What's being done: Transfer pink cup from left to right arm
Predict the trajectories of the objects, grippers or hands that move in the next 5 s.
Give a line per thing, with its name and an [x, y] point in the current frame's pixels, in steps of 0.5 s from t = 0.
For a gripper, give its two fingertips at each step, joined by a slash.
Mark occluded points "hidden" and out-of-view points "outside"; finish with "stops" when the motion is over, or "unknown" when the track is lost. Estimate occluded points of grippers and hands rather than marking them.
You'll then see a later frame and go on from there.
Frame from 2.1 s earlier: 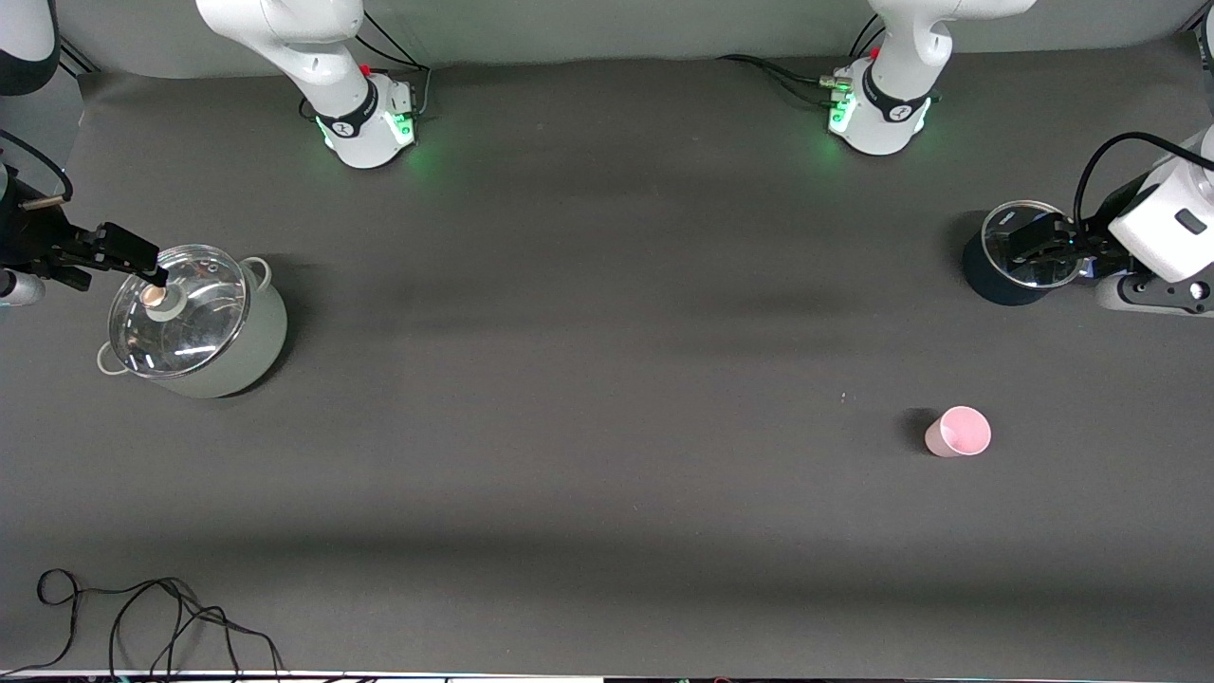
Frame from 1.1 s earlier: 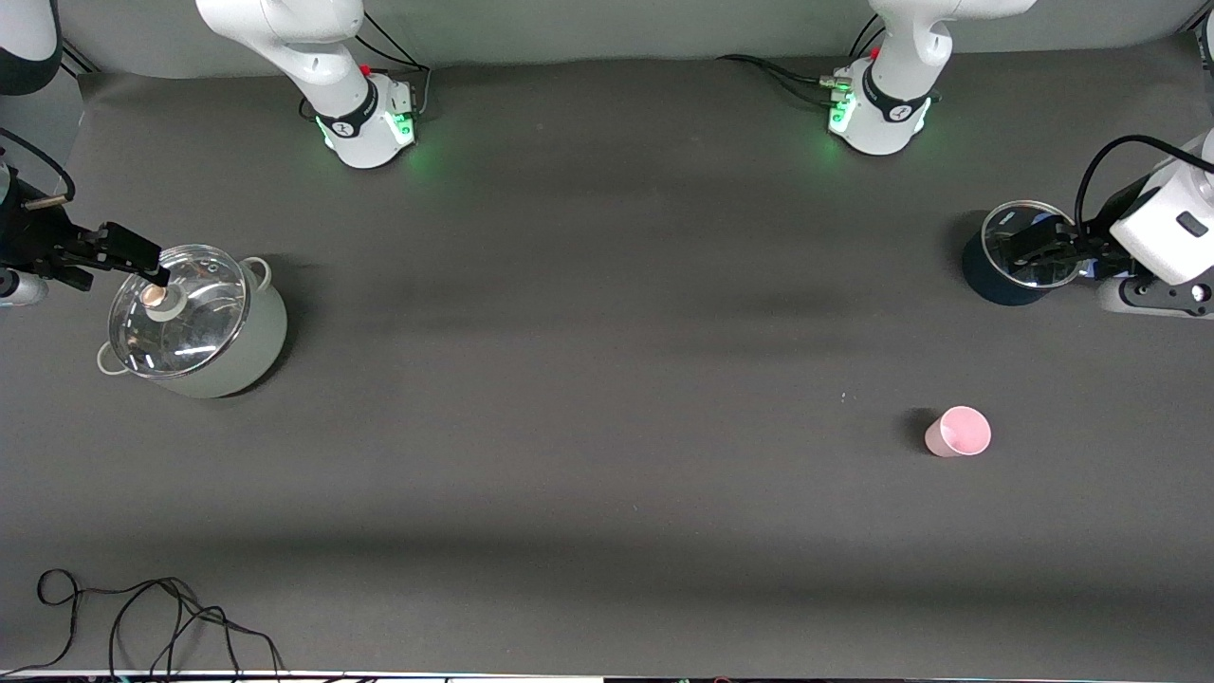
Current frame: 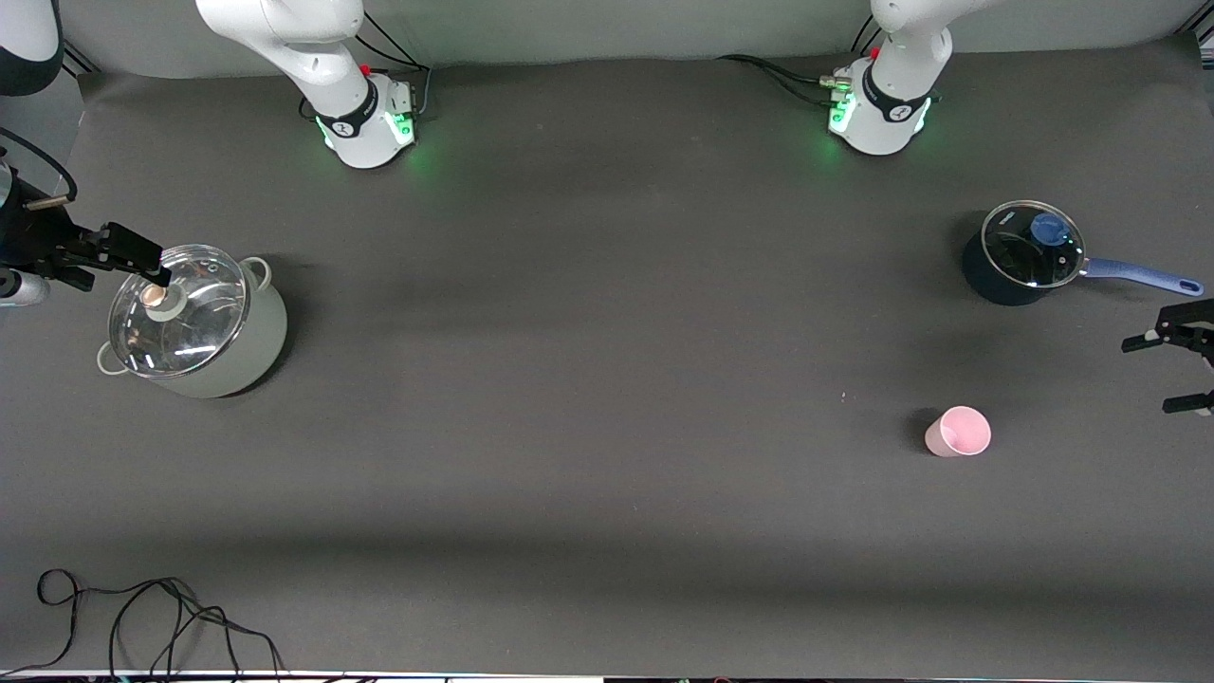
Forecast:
pink cup: [958, 433] [958, 433] [958, 433] [958, 433] [958, 433] [959, 433] [955, 443] [942, 469] [854, 469] [683, 377] [604, 296]
robot's left gripper: [1124, 349]/[1162, 406] [1068, 379]/[1087, 435] [1005, 395]/[1027, 446] [971, 403]/[995, 451] [942, 417]/[967, 465] [926, 427]/[945, 464] [929, 432]/[946, 464] [920, 453]/[938, 489] [809, 462]/[835, 501] [646, 379]/[678, 415] [570, 297]/[599, 332]
robot's right gripper: [94, 284]/[165, 280] [94, 284]/[164, 280] [93, 284]/[164, 280] [93, 284]/[164, 280] [93, 284]/[164, 280] [94, 284]/[164, 280] [95, 283]/[165, 279] [97, 280]/[167, 276] [90, 282]/[161, 278] [94, 275]/[163, 278] [207, 254]/[257, 281]

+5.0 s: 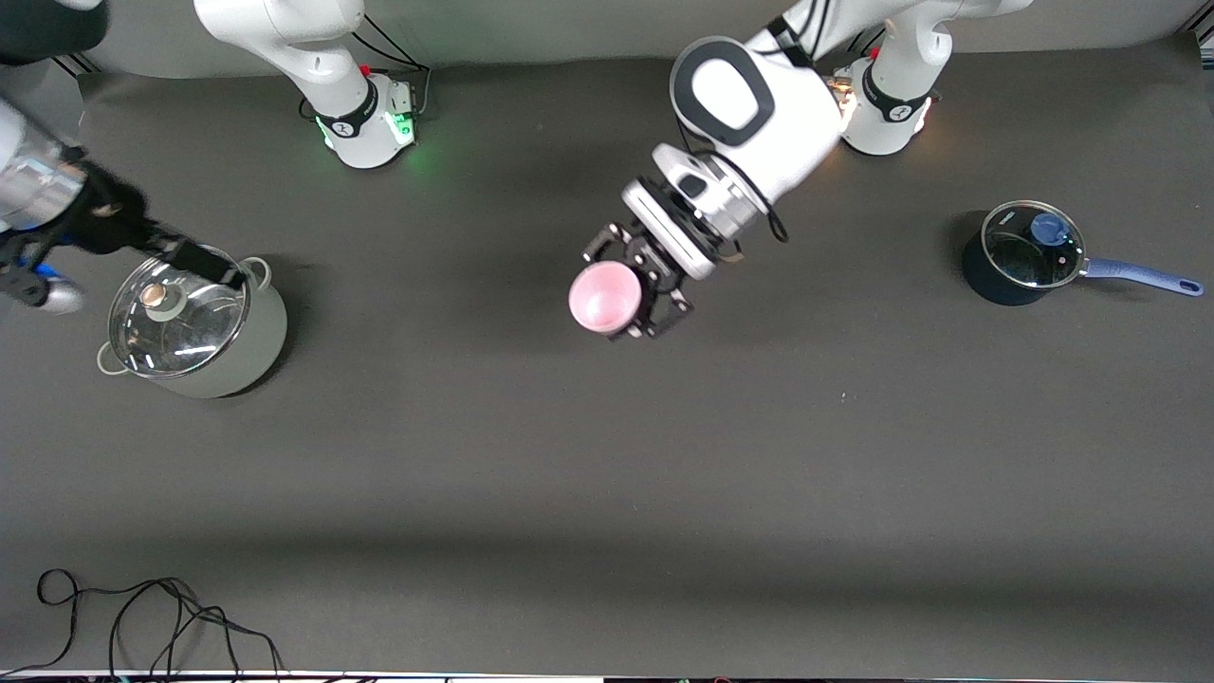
pink cup: [605, 298] [586, 270] [580, 262] [580, 262] [579, 262] [579, 262] [578, 263] [561, 278] [451, 301] [340, 324] [253, 343]
robot's left gripper: [574, 302]/[604, 338] [554, 272]/[585, 308] [553, 270]/[583, 306] [553, 270]/[583, 306] [553, 271]/[584, 307] [554, 270]/[585, 305] [554, 268]/[584, 303] [553, 259]/[600, 310] [593, 302]/[644, 348] [654, 368]/[705, 413] [682, 376]/[723, 425]
robot's right gripper: [195, 257]/[246, 282] [332, 231]/[375, 271] [438, 205]/[484, 245] [502, 215]/[550, 254] [526, 228]/[574, 264] [545, 249]/[563, 263] [553, 254]/[558, 257] [544, 263]/[546, 265] [469, 308]/[473, 310] [316, 341]/[319, 342] [220, 343]/[223, 343]

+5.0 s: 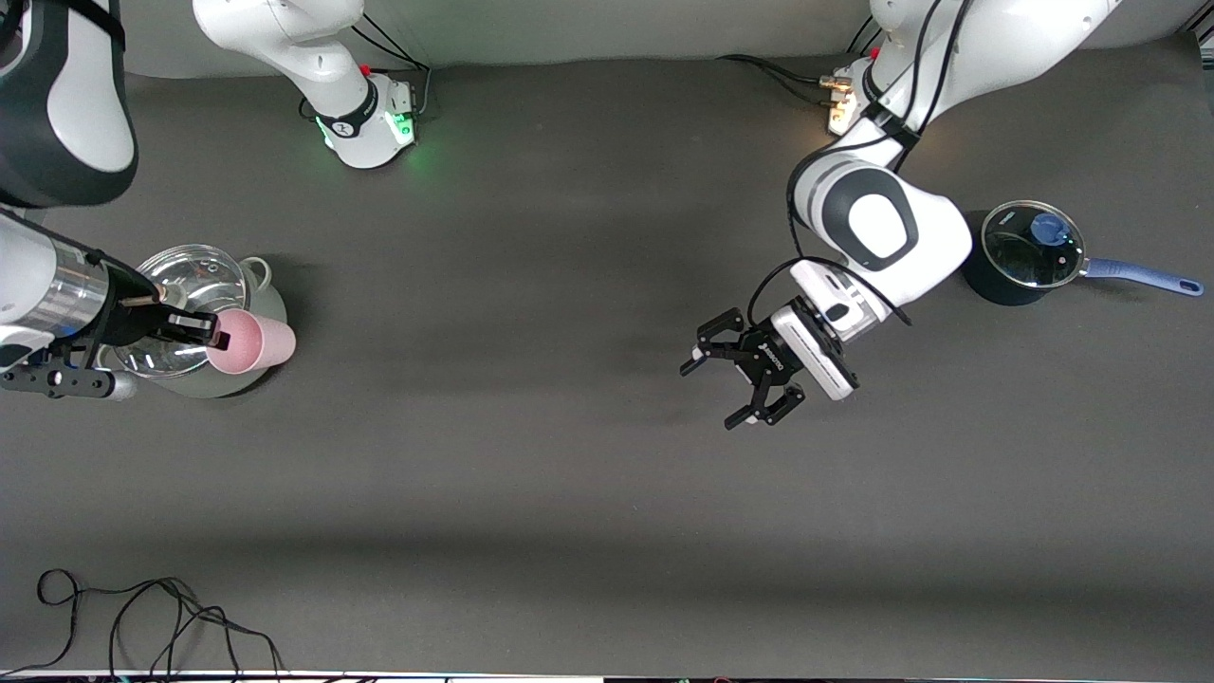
pink cup: [250, 341] [281, 363] [318, 366] [323, 364] stops
robot's left gripper: [681, 376]/[723, 426] [698, 355]/[729, 408] [797, 303]/[829, 350] [937, 305]/[996, 335] [1009, 307]/[1082, 317] [1039, 289]/[1120, 292] [1050, 285]/[1133, 282] [1016, 291]/[1095, 291] stops
robot's right gripper: [221, 342]/[224, 342] [258, 368]/[261, 368] [296, 367]/[299, 367] [311, 368]/[314, 368] [298, 367]/[321, 369] [242, 343]/[294, 344] [147, 287]/[209, 287] [89, 264]/[155, 267] [88, 262]/[154, 266] [91, 263]/[157, 266] [80, 264]/[148, 269]

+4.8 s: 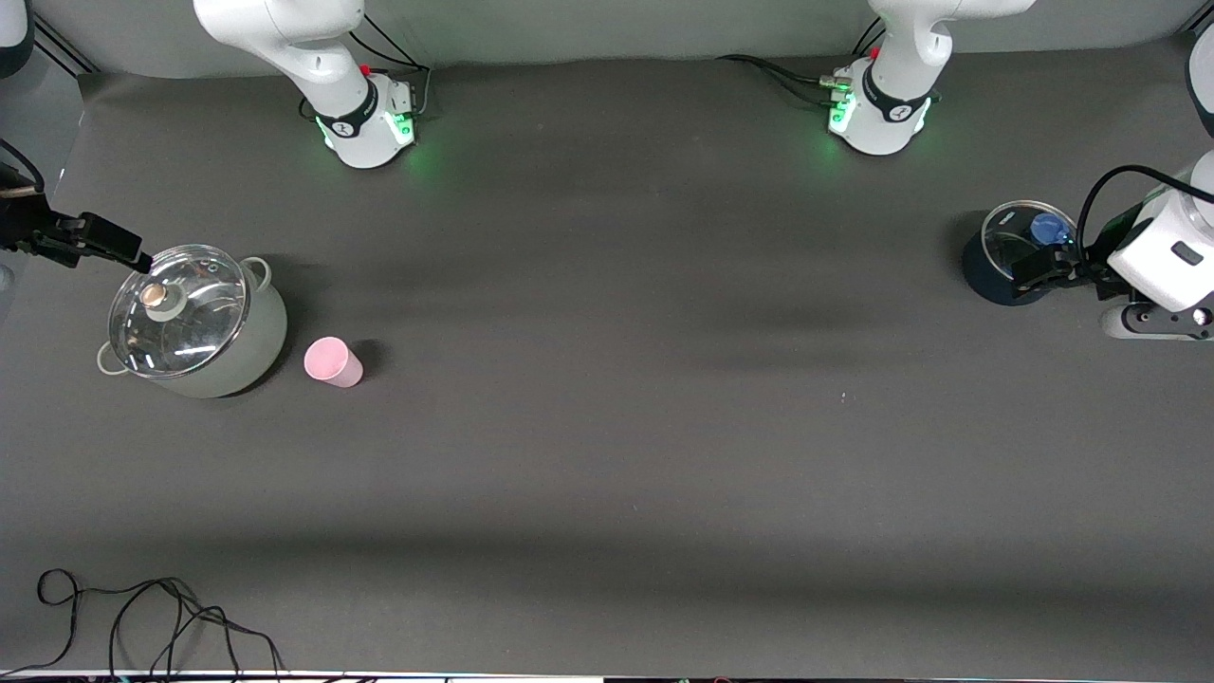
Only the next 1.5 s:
robot's right gripper: [80, 261]/[147, 267] [71, 278]/[141, 283] [66, 287]/[138, 292] [77, 291]/[148, 295]

